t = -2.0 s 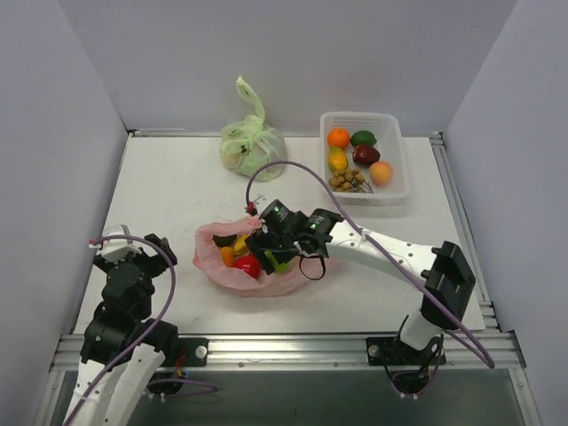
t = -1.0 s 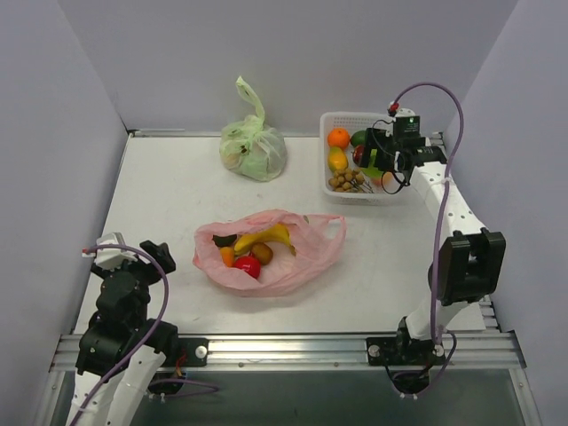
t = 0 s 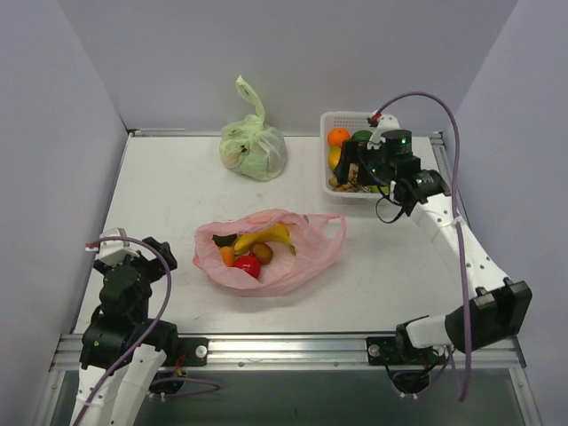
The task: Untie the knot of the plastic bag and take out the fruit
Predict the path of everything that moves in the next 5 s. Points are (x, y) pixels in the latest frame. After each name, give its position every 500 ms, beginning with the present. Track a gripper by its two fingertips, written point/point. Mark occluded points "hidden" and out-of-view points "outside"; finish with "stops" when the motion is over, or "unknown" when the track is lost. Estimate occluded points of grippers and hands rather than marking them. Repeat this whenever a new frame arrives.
bright red apple: (248, 267) (248, 267) (246, 268) (245, 269) (245, 263) (270, 229) (336, 167) (374, 140) (380, 141) stops
robot's right gripper: (336, 171)/(366, 170) (263, 243)/(287, 229) (239, 272)/(262, 259) (229, 278)/(251, 262) (238, 273)/(252, 262) (257, 244)/(273, 232) (342, 159)/(362, 158) (370, 130)/(387, 134) (365, 130)/(392, 135) (310, 157)/(339, 147) (260, 241)/(281, 221)

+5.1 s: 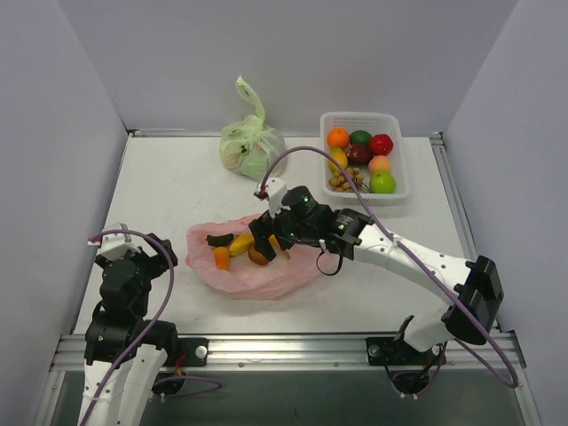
brown kiwi: (259, 254) (259, 254) hidden (250, 248) (262, 219) hidden (362, 162) hidden (365, 162) stops
robot's right gripper: (256, 246)/(275, 228) (250, 262)/(268, 247) (254, 266)/(264, 258) (251, 259)/(261, 250) (270, 219)/(282, 211) (349, 158)/(363, 160) (352, 163)/(380, 169) (317, 169)/(345, 163) (274, 224)/(294, 206) (257, 257)/(270, 241) (265, 251)/(280, 234)

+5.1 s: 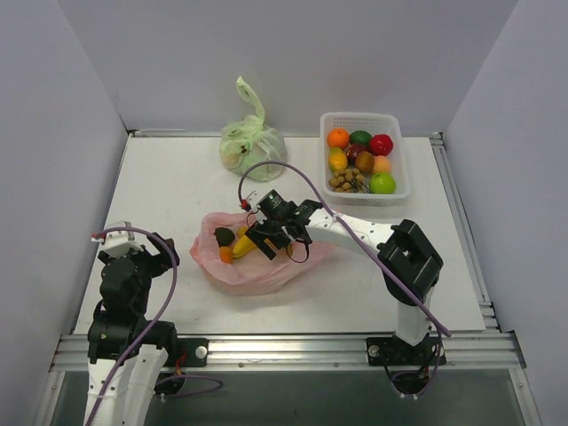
bunch of yellow bananas: (261, 239) (256, 241) (254, 240) (250, 236) (254, 210) (293, 168) (350, 127) (356, 136) stops
robot's left gripper: (140, 250)/(171, 239) (140, 250)/(171, 239) (140, 250)/(171, 239) (140, 250)/(171, 239) (140, 250)/(171, 239) (140, 250)/(171, 239) (140, 249)/(171, 239) (144, 249)/(175, 239) (159, 242)/(188, 232) (195, 244)/(225, 236) (206, 265)/(218, 261)
robot's right gripper: (267, 251)/(284, 233) (274, 242)/(277, 239) (272, 245)/(276, 242) (268, 243)/(271, 241) (268, 219)/(271, 217) (314, 175)/(319, 173) (375, 138)/(380, 137) (362, 137)/(391, 134) (334, 160)/(366, 156) (301, 222)/(329, 213) (270, 250)/(294, 239)

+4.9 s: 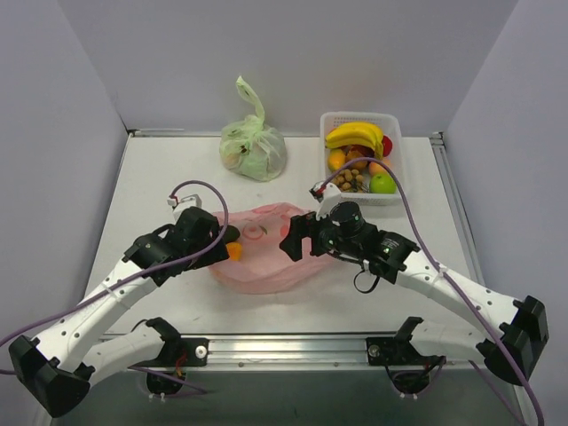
pink plastic bag: (271, 248) (269, 261) (271, 262) (279, 257) (282, 254) (281, 252) (279, 251) (280, 248) (280, 248) (282, 249) (286, 251)
orange-yellow mango: (232, 255) (229, 264) (230, 265) (236, 269) (244, 268) (256, 264) (277, 236) (343, 171) (368, 174) stops
dark green avocado: (228, 233) (226, 243) hidden hidden hidden (233, 242) (230, 238) (230, 236) (230, 236) (233, 236) (248, 238)
robot's left gripper: (203, 259)/(227, 251) (207, 277)/(207, 277) (211, 282)/(211, 282) (235, 277)/(235, 277) (244, 279)/(244, 279) (232, 277)/(232, 277) (221, 269)/(221, 269) (222, 269)/(222, 269) (222, 266)/(222, 266) (224, 244)/(224, 244) (240, 252)/(240, 252)
robot's right gripper: (280, 245)/(306, 235) (249, 266)/(271, 255) (234, 277)/(256, 270) (226, 269)/(248, 267) (228, 268)/(245, 268) (248, 258)/(259, 259) (272, 231)/(285, 229) (344, 160)/(359, 162) (373, 156)/(390, 162) (342, 170)/(367, 175) (309, 223)/(330, 217)

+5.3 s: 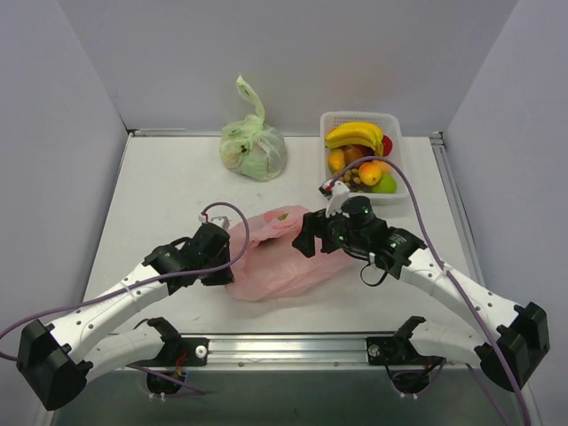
pink plastic bag: (289, 253) (295, 251) (301, 248) (301, 247) (295, 245) (284, 246) (279, 247) (278, 247) (274, 247) (262, 248) (254, 249)
dark green avocado: (257, 239) (269, 244) (274, 246) (275, 247) (280, 245) (312, 201) (340, 167) (339, 173) (336, 178) stops
robot's left gripper: (232, 278)/(232, 278) (245, 268)/(245, 268) (258, 277)/(258, 277) (261, 279)/(261, 279) (245, 267)/(245, 267) (225, 265)/(225, 265) (221, 267)/(221, 267) (220, 273)/(220, 273) (215, 269)/(215, 269) (201, 265)/(202, 265) (180, 274)/(206, 270)
robot's right gripper: (294, 244)/(313, 235) (272, 253)/(292, 252) (270, 235)/(293, 245) (272, 238)/(285, 244) (277, 240)/(291, 243) (298, 202)/(311, 201) (344, 151)/(358, 153) (332, 157)/(356, 160) (356, 141)/(386, 145) (420, 194)/(458, 202) (448, 243)/(487, 257)

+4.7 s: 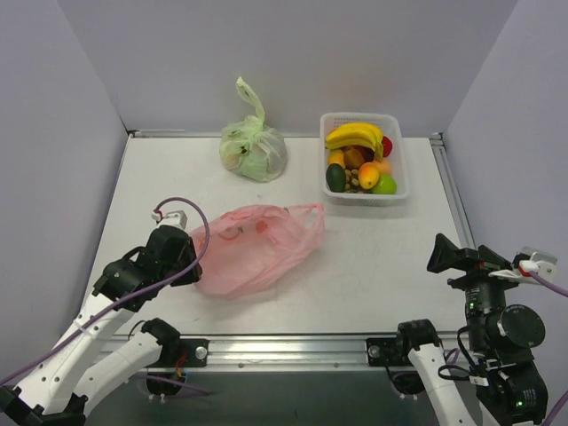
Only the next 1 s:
robot's left gripper: (192, 271)/(201, 269) (165, 267)/(197, 261) (127, 269)/(156, 259)
robot's right gripper: (440, 230)/(478, 241) (451, 251)/(490, 264) (438, 258)/(477, 269)

